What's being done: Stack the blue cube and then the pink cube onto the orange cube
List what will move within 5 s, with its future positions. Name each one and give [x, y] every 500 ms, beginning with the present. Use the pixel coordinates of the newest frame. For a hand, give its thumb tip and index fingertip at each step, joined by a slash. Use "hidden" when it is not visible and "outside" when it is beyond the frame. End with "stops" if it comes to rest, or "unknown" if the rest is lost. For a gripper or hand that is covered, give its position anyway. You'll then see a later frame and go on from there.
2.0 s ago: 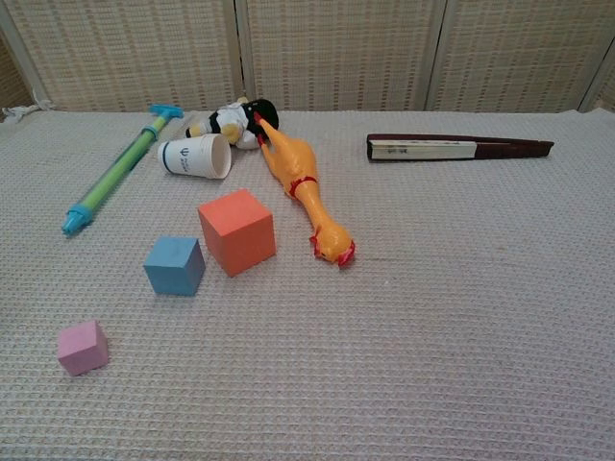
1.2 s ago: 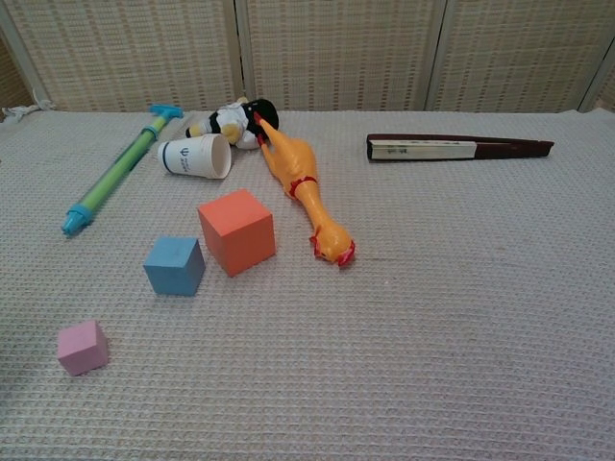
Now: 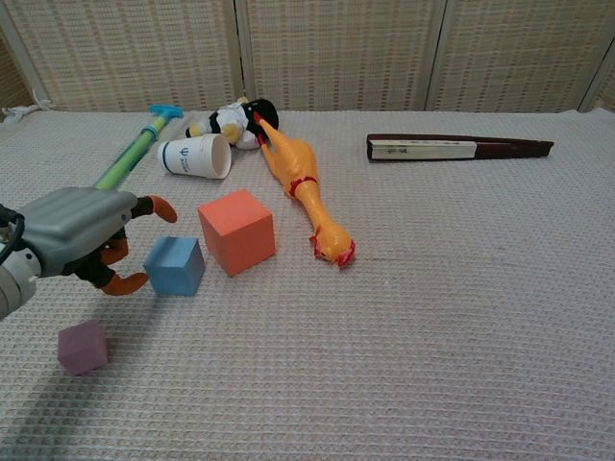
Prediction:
blue cube: [175, 266] [175, 266] [175, 263] [158, 235] [186, 200] [221, 191] [223, 190] [229, 188] [223, 190] [226, 192] [229, 194]
robot hand with orange fingertips: [147, 277]/[174, 220] [158, 280]/[182, 230] [163, 277]/[181, 235] [146, 250]/[164, 206] [174, 214]/[193, 170] [207, 204]/[229, 161] [211, 203]/[225, 161] [220, 201]/[229, 159] [216, 202]/[222, 162] [220, 203]/[226, 164] [225, 206]/[230, 166]

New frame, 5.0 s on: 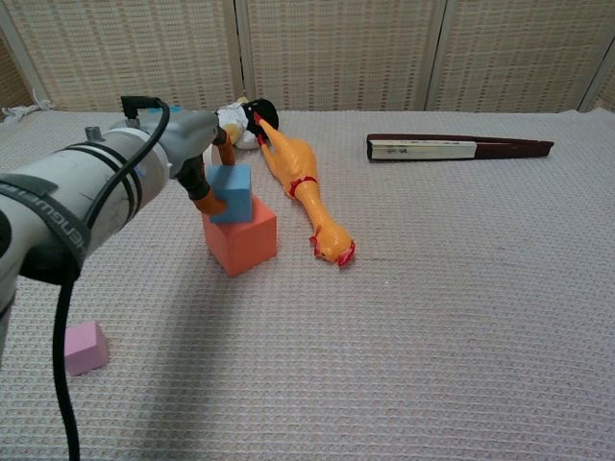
robot hand with orange fingertips: [225, 206]/[230, 166] [225, 200]/[230, 159] [228, 205]/[233, 164] [224, 203]/[229, 163] [220, 203]/[225, 163] [223, 201]/[230, 150] [227, 199]/[242, 136] [151, 306]/[188, 229] [129, 366]/[161, 296] [88, 366]/[114, 309] [79, 367]/[97, 323]

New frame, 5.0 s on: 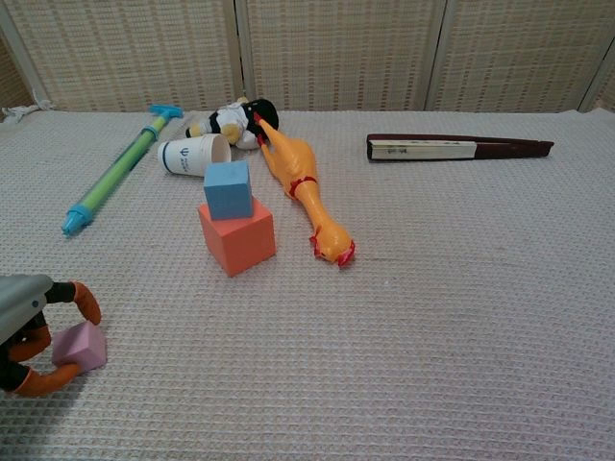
pink cube: [80, 348] [73, 348] [59, 302] [77, 231] [153, 175] [176, 146] [206, 153] [215, 154] [223, 157] stops
robot hand with orange fingertips: [79, 367]/[97, 323] [72, 366]/[84, 324] [57, 320]/[73, 280] [75, 247]/[93, 210] [151, 188]/[167, 155] [177, 158]/[188, 128] [205, 167]/[217, 134] [215, 168]/[228, 135] [222, 170]/[235, 138] stops

